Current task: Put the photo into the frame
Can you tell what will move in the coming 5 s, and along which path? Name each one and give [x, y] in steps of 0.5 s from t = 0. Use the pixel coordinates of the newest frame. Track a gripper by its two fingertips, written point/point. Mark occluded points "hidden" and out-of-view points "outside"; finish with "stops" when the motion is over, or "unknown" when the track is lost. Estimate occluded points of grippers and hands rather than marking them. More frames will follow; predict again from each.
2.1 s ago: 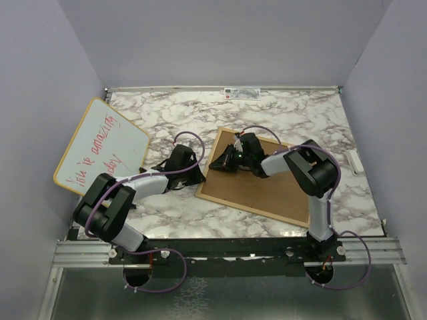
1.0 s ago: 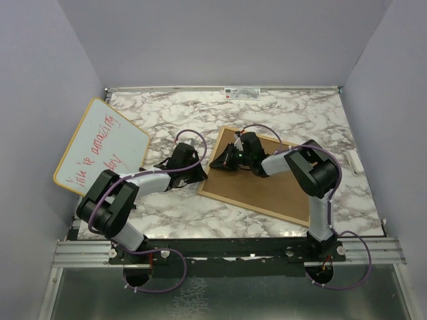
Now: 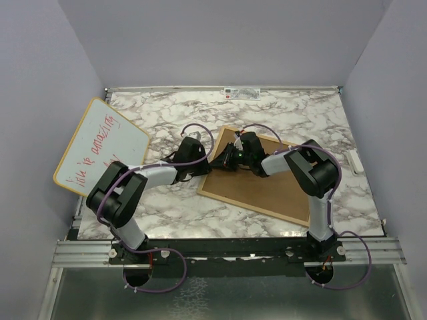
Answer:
robot's right gripper: [210, 165]/[211, 166] [209, 158]/[210, 158] [211, 159]/[211, 159] [213, 162]/[213, 162] [213, 161]/[213, 162] [212, 161]/[214, 162] [212, 160]/[216, 162] [214, 159]/[218, 161] [217, 159]/[221, 161] [222, 157]/[227, 160] [265, 136]/[272, 141]

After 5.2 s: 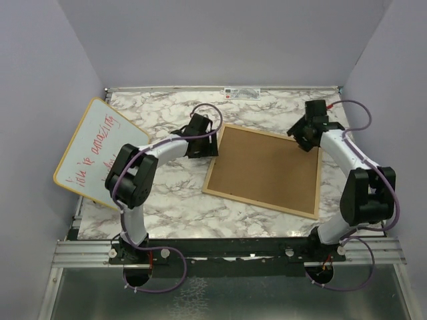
wooden picture frame: [266, 168] [266, 168] [265, 168] [252, 169] [244, 170] [241, 171] stops
robot's left gripper: [201, 156]/[216, 154] [210, 146]/[218, 146] [212, 149]/[215, 149] [198, 163]/[200, 163] [192, 183]/[197, 183] [183, 178]/[205, 180] [178, 153]/[195, 154] [192, 157]/[201, 158] [190, 166]/[195, 167] [195, 185]/[198, 185] [191, 192]/[199, 190]
robot's right gripper: [290, 135]/[300, 145] [308, 156]/[322, 170] [309, 160]/[321, 174] [291, 137]/[300, 147] [263, 119]/[272, 126] [263, 105]/[273, 112] [277, 139]/[290, 151] [286, 173]/[300, 187] [281, 166]/[289, 174] [284, 137]/[294, 145] [234, 143]/[242, 148]

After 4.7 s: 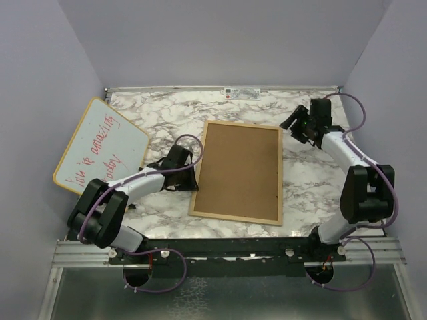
robot's left gripper: [194, 188]/[198, 188] [192, 194]/[197, 192] [193, 196]/[196, 195] [195, 196]/[198, 195] [195, 196]/[198, 195] [195, 196]/[198, 195] [195, 196]/[198, 195] [194, 194]/[199, 192] [185, 180]/[202, 176] [197, 173]/[201, 172] [197, 175]/[200, 174]
robot's right gripper: [280, 126]/[290, 135] [215, 157]/[220, 160] [200, 173]/[203, 175] [198, 173]/[201, 175] [198, 155]/[201, 157] [200, 155]/[203, 157] [204, 156]/[207, 157] [208, 155]/[211, 157] [208, 157]/[211, 158] [207, 157]/[208, 158] [203, 152]/[204, 153]

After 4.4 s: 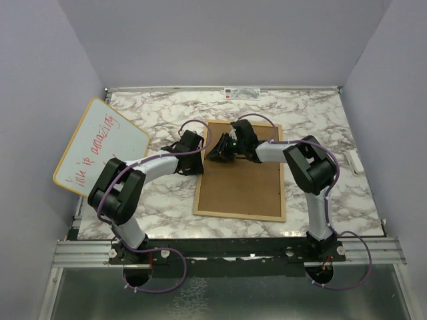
robot's left gripper: [196, 173]/[201, 172] [197, 175]/[200, 174] [197, 175]/[200, 174] [197, 175]/[200, 175] [197, 175]/[200, 175] [197, 175]/[200, 175] [197, 175]/[200, 175] [197, 175]/[200, 175] [197, 175]/[200, 174] [192, 167]/[200, 166] [194, 142]/[208, 141]
robot's right gripper: [207, 157]/[209, 159] [204, 151]/[204, 151] [203, 155]/[205, 156] [204, 157]/[205, 158] [205, 157]/[205, 157] [204, 157]/[205, 157] [204, 157]/[205, 158] [203, 157]/[206, 159] [213, 155]/[216, 157] [246, 143]/[250, 146] [269, 140]/[279, 147]

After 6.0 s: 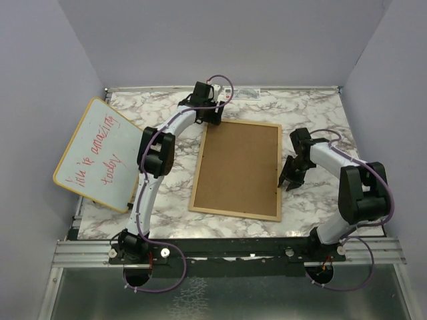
wooden picture frame: [240, 166] [239, 164] [240, 161] [242, 159] [242, 159] [242, 159] [250, 162] [256, 164] stops
robot's left gripper: [204, 117]/[218, 121] [198, 124]/[203, 125] [184, 143]/[187, 143] [182, 173]/[186, 173] [182, 131]/[200, 132] [185, 135]/[194, 137] [187, 149]/[192, 150] [193, 164]/[200, 164] stops
robot's right gripper: [281, 186]/[287, 189] [280, 176]/[282, 177] [279, 149]/[281, 149] [266, 119]/[272, 121] [236, 131]/[240, 134] [232, 134]/[236, 138] [224, 136]/[227, 140] [203, 147]/[204, 148] [202, 152]/[204, 153] stops

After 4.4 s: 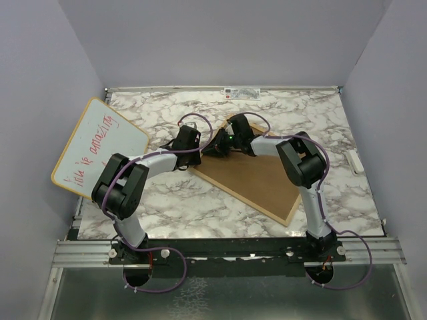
wooden picture frame: [258, 165] [258, 165] [258, 165] [258, 165] [258, 165] [258, 165] [257, 165] [249, 160] [246, 159] [244, 158] [243, 156]
robot's left gripper: [194, 165]/[199, 165] [194, 165]/[199, 165] [194, 165]/[199, 165] [195, 161]/[204, 161] [184, 160]/[198, 158] [182, 154]/[197, 152] [180, 151]/[197, 147] [172, 154]/[192, 147] [188, 161]/[202, 150] [199, 154]/[201, 151] [199, 150]/[201, 147]
robot's right gripper: [203, 152]/[204, 153] [202, 151]/[206, 155] [212, 149]/[217, 153] [238, 154]/[244, 155] [232, 186]/[238, 182] [235, 200]/[241, 194] [237, 193]/[238, 192] [221, 176]/[221, 175] [216, 174]/[217, 174] [213, 172]/[214, 170] [212, 175]/[223, 165]

